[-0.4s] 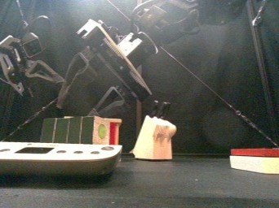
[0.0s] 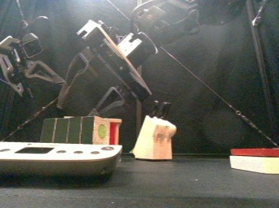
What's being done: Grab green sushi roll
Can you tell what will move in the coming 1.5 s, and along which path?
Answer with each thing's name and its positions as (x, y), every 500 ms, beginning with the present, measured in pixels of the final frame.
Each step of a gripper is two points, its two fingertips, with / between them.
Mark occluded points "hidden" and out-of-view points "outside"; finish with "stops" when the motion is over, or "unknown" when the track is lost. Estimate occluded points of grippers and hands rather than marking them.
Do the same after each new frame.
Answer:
right gripper: (59, 109)/(88, 117) (60, 109)/(89, 117) (60, 120)/(93, 123) (63, 126)/(93, 125)

